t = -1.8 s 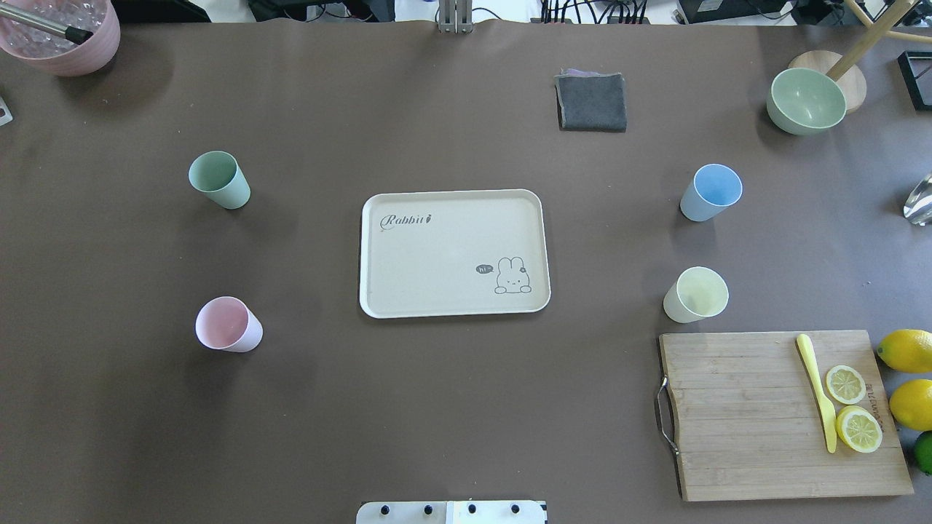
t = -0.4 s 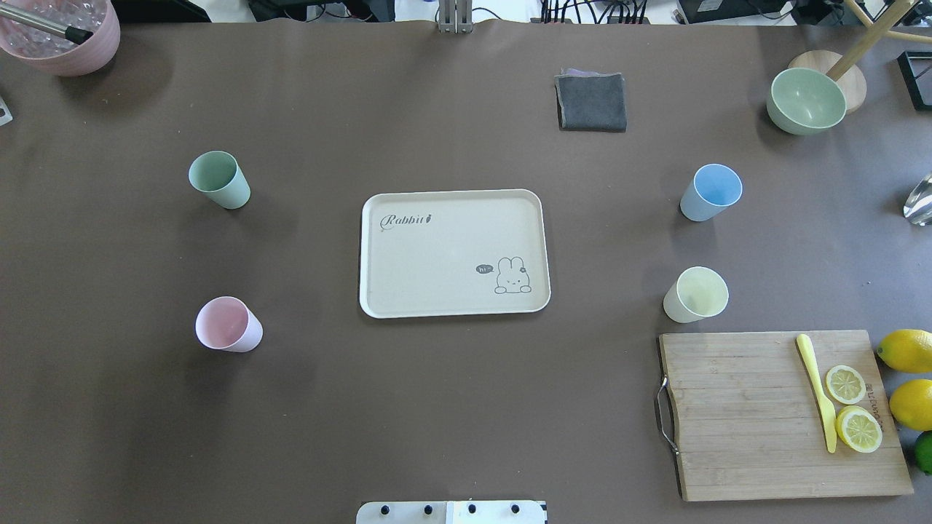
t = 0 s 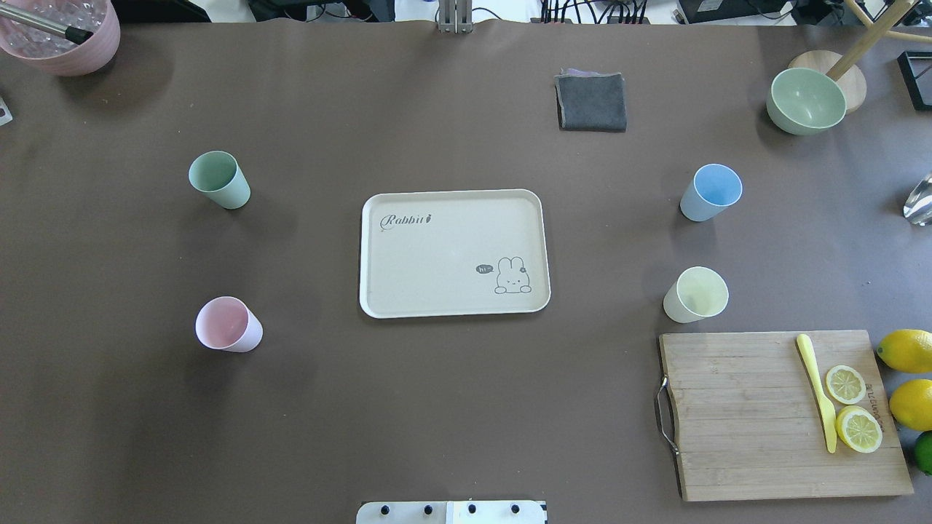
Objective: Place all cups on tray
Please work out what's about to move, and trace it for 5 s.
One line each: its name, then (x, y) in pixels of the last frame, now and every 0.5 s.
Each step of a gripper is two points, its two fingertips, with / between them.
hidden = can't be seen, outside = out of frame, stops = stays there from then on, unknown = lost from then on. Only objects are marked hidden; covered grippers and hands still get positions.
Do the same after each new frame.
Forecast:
pink cup: (229, 325) (229, 325) (229, 325) (229, 325) (229, 325) (229, 325) (229, 324) (236, 321) (244, 318) (254, 313) (317, 287)
robot's left gripper: outside outside outside outside (23, 197)/(81, 185) (116, 269)/(174, 262) (168, 318)/(220, 313) (186, 324)/(220, 322) (215, 326)/(227, 325) (235, 314)/(236, 314) (324, 277)/(326, 277)
robot's right gripper: outside outside outside outside outside outside (919, 161)/outside (889, 164)/outside (870, 174)/(931, 184) (864, 181)/(925, 191) (833, 198)/(895, 208)

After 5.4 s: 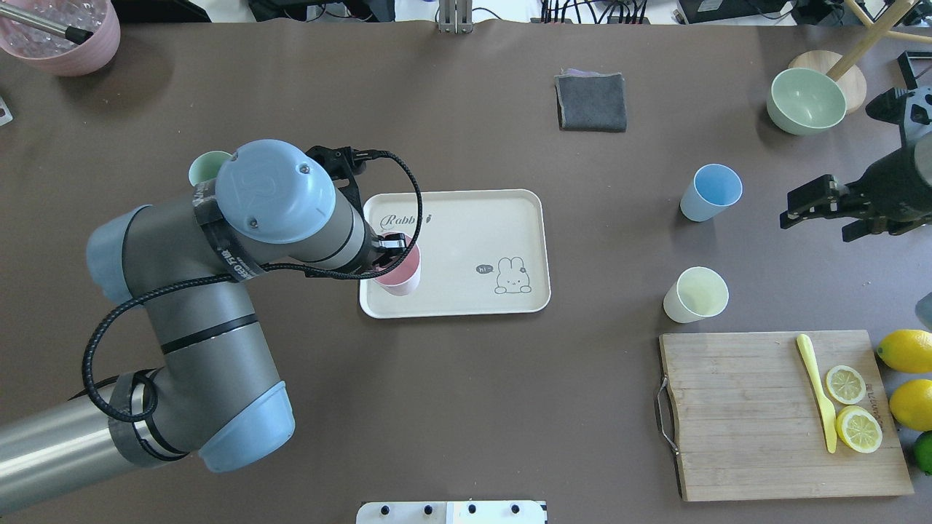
pale yellow cup: (696, 294) (696, 294) (696, 294) (696, 294) (696, 294) (696, 294) (696, 294) (696, 294) (686, 290) (639, 256) (569, 222)
robot's left gripper: (372, 269)/(374, 268) (380, 263)/(382, 262) (380, 260)/(382, 260) (377, 258)/(379, 258) (377, 258)/(379, 258) (377, 260)/(378, 260) (380, 265)/(382, 265) (376, 267)/(388, 266) (352, 255)/(401, 248) (310, 209)/(369, 204) (230, 150)/(289, 154)
robot's right gripper: (786, 221)/(846, 232) (730, 252)/(789, 265) (701, 267)/(759, 280) (684, 278)/(742, 290) (691, 281)/(748, 293) (694, 287)/(752, 298) (696, 289)/(754, 300) (697, 290)/(751, 301) (706, 302)/(712, 303) (668, 271)/(670, 272) (590, 225)/(592, 226)

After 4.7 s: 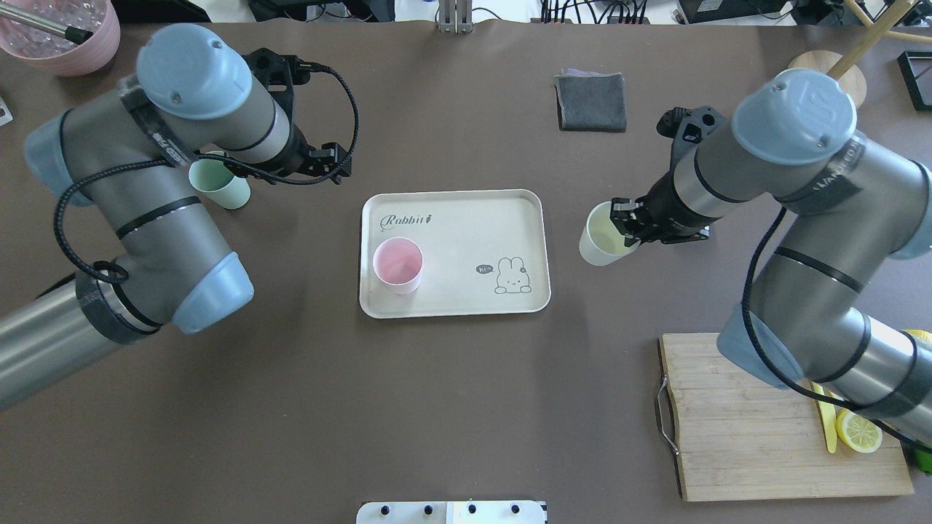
green cup: (220, 179) (220, 179) (220, 179) (220, 179) (220, 179) (220, 179) (226, 171) (237, 158) (292, 144) (347, 166) (364, 177)
pale yellow cup: (609, 233) (539, 222) (515, 251) (515, 265) stops
robot's left gripper: (279, 180)/(338, 179) (183, 128)/(242, 135) (145, 115)/(203, 125) (144, 119)/(199, 128) (145, 140)/(199, 150) (162, 166)/(212, 174) (192, 185)/(207, 187) (215, 159)/(216, 159) (274, 143)/(276, 143) (330, 169)/(332, 169) (342, 179)/(344, 179)
robot's right gripper: (634, 247)/(636, 248) (558, 226)/(560, 227) (530, 260)/(532, 260) (528, 274)/(530, 274) (516, 264)/(545, 269) (519, 217)/(576, 231) (575, 168)/(634, 184) (669, 143)/(733, 153) (731, 157)/(794, 161) (739, 158)/(797, 159) (744, 165)/(801, 166)

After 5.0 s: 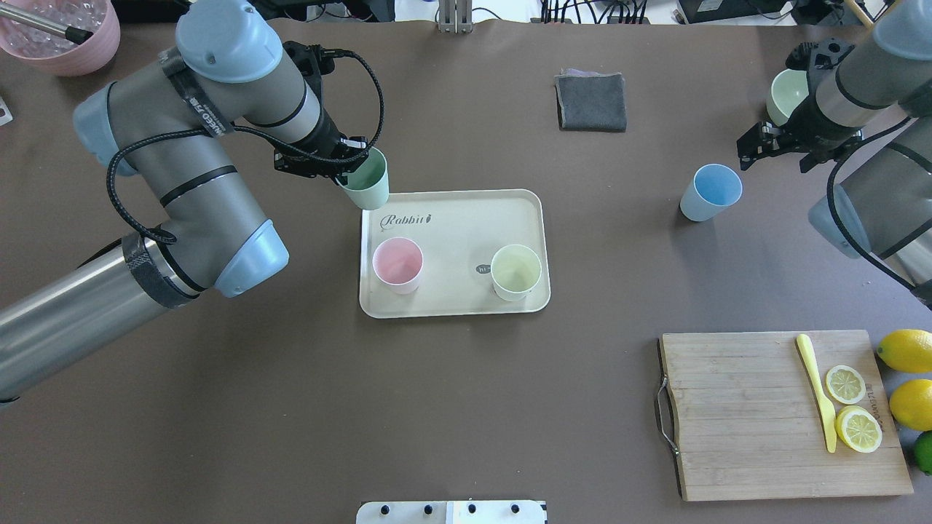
green cup: (364, 178) (367, 187) (373, 201) (380, 211) (391, 224) (395, 210) stops
blue cup: (711, 192) (711, 192) (711, 192) (711, 192) (711, 192) (711, 192) (711, 192) (711, 192) (681, 170) (637, 138) (554, 160)
robot's left gripper: (342, 180)/(344, 179) (345, 187)/(347, 187) (352, 201)/(354, 201) (364, 226)/(366, 226) (370, 230)/(372, 230) (369, 208)/(371, 208) (375, 203)/(378, 203) (354, 199)/(401, 196) (342, 179)/(396, 174) (304, 152)/(359, 148) (259, 141)/(314, 141)
robot's right gripper: (744, 165)/(801, 167) (733, 178)/(789, 180) (719, 189)/(774, 191) (714, 195)/(768, 195) (715, 196)/(770, 197) (715, 196)/(769, 197) (716, 196)/(770, 197) (721, 196)/(759, 196) (725, 179)/(729, 179) (675, 137)/(677, 137) (569, 156)/(571, 157)

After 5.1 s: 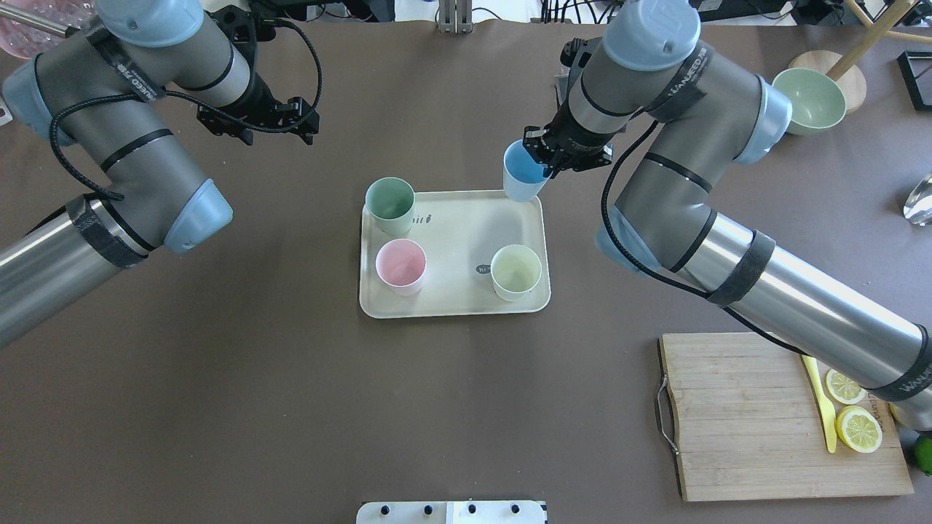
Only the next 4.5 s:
blue cup: (527, 170) (521, 182) (514, 194) stops
robot's left gripper: (255, 140)/(309, 140) (249, 135)/(304, 135) (220, 128)/(276, 131) (110, 115)/(167, 122) outside/(17, 89) outside outside outside stops
robot's right gripper: (549, 169)/(552, 170) (528, 198)/(531, 198) (513, 167)/(544, 174) (594, 95)/(650, 110) (800, 101)/(855, 104) outside outside stops

